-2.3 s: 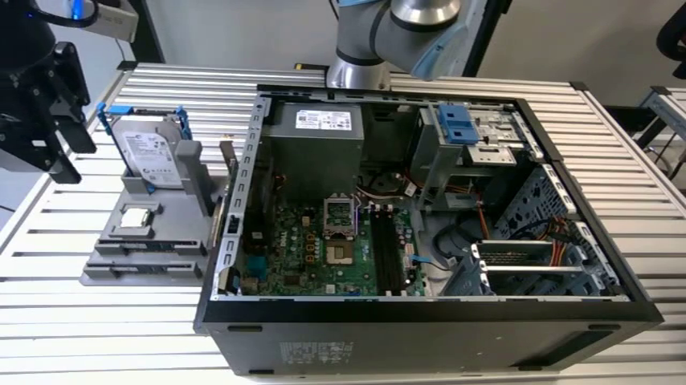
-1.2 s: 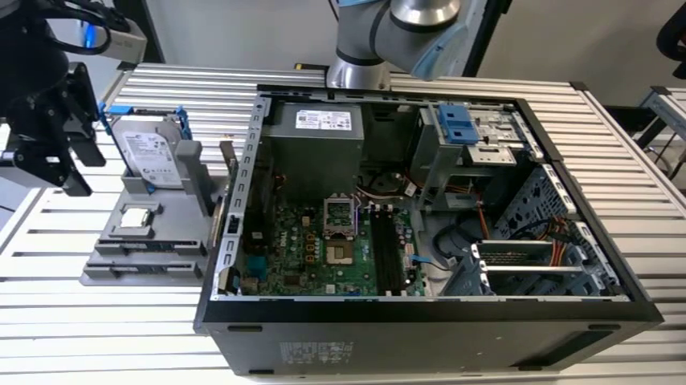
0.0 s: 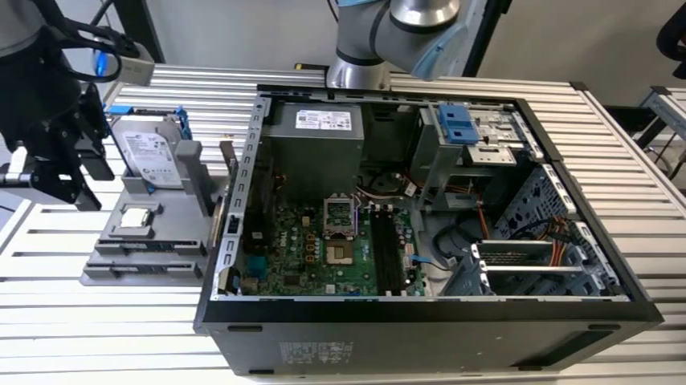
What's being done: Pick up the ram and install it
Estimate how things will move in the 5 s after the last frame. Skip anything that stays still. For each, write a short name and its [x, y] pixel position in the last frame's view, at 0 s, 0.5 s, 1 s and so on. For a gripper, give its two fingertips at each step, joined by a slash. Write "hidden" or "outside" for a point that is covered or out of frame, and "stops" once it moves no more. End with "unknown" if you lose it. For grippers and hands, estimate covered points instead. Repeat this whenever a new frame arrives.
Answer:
gripper: [106, 157]/[78, 218] [109, 163]/[82, 225] [112, 167]/[85, 228] [114, 170]/[87, 231] [116, 173]/[90, 234] [118, 176]/[92, 237] [120, 180]/[95, 240] [122, 183]/[97, 244] [124, 187]/[100, 247] [126, 189]/[103, 249] [128, 192]/[105, 252]

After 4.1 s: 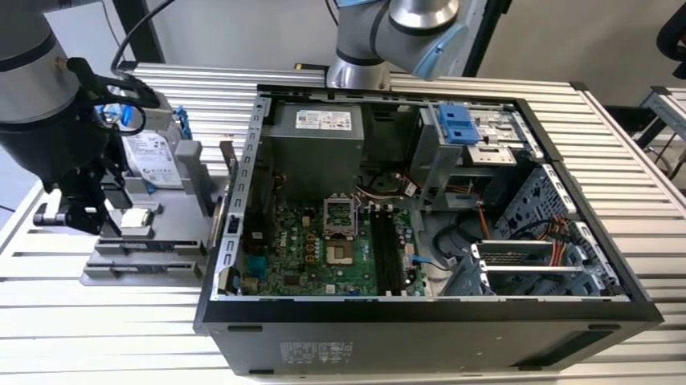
gripper: [125, 187]/[101, 247] [127, 190]/[103, 250] [129, 193]/[105, 252] [131, 196]/[107, 255] [133, 199]/[109, 258] [136, 204]/[113, 263] [140, 210]/[117, 270] [144, 218]/[121, 277] [146, 223]/[125, 283] [147, 233]/[127, 292] [149, 236]/[129, 294]

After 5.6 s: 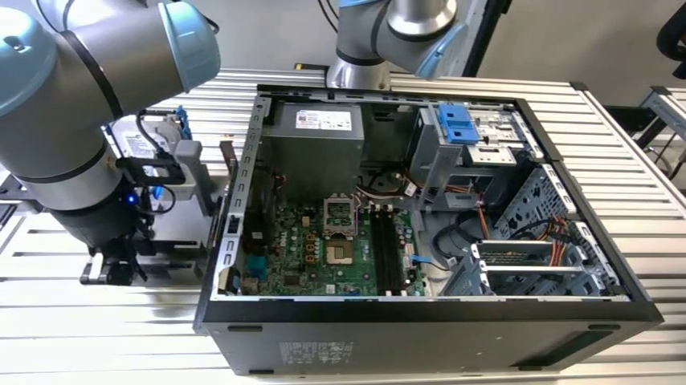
RAM stick: [143, 268] [143, 268] [143, 267] [143, 267] [143, 267] [142, 266] [139, 261] [135, 257] [133, 254] [130, 251] [127, 247]
gripper: [146, 250]/[135, 282] [143, 268]/[143, 268] [143, 268]/[143, 268] [143, 268]/[143, 268] [143, 268]/[143, 268] [142, 267]/[142, 267] [139, 262]/[139, 262] [135, 258]/[135, 258] [134, 255]/[134, 255] [130, 251]/[130, 251] [127, 247]/[127, 247]

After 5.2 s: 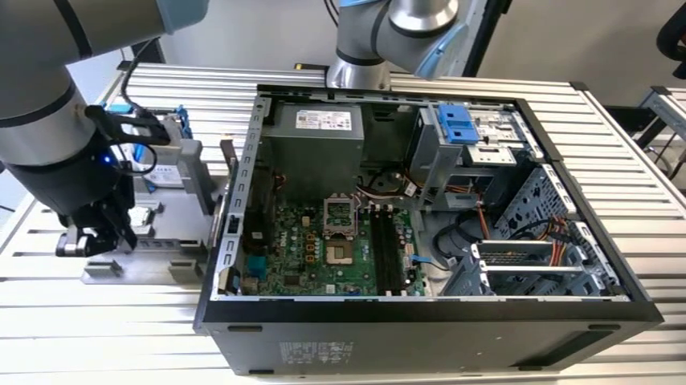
RAM stick: [125, 245] [122, 240] [119, 235] [115, 230] [111, 225] [108, 220] [104, 215] [101, 210] [97, 205] [93, 199] [89, 193]
gripper: [126, 245]/[126, 245] [122, 239]/[122, 239] [119, 235]/[119, 235] [115, 229]/[115, 229] [112, 225]/[112, 225] [109, 220]/[109, 220] [106, 215]/[106, 215] [102, 210]/[102, 210] [98, 204]/[98, 204] [94, 198]/[94, 198] [90, 192]/[90, 192]

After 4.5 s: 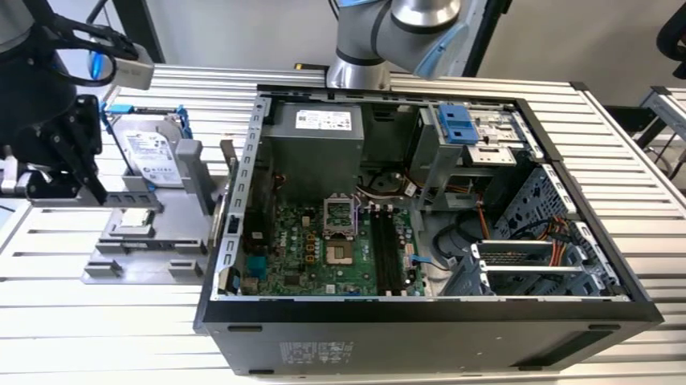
RAM stick: [93, 199] [89, 193] [85, 187] [79, 181] [76, 178] [75, 176] [86, 176] [97, 176] [114, 176] [132, 177] [152, 177]
gripper: [94, 198]/[94, 198] [90, 192]/[90, 192] [85, 186]/[85, 186] [81, 179]/[81, 179] [78, 176]/[78, 176] [79, 176]/[79, 176] [88, 176]/[88, 176] [102, 176]/[102, 176] [119, 176]/[119, 176] [137, 176]/[137, 176] [156, 177]/[156, 177]

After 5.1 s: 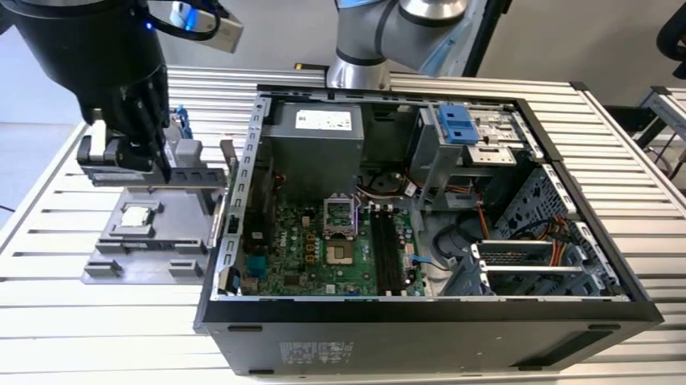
RAM stick: [156, 178] [174, 178] [191, 178] [208, 179] [226, 179] [244, 179] [263, 180] [280, 180] [296, 180] [311, 181] [323, 181]
gripper: [159, 177]/[159, 177] [178, 177]/[178, 177] [197, 177]/[197, 177] [214, 178]/[214, 178] [232, 178]/[232, 178] [249, 179]/[249, 179] [266, 179]/[266, 179] [283, 180]/[283, 180] [300, 180]/[300, 180] [317, 181]/[317, 181] [330, 181]/[330, 181]

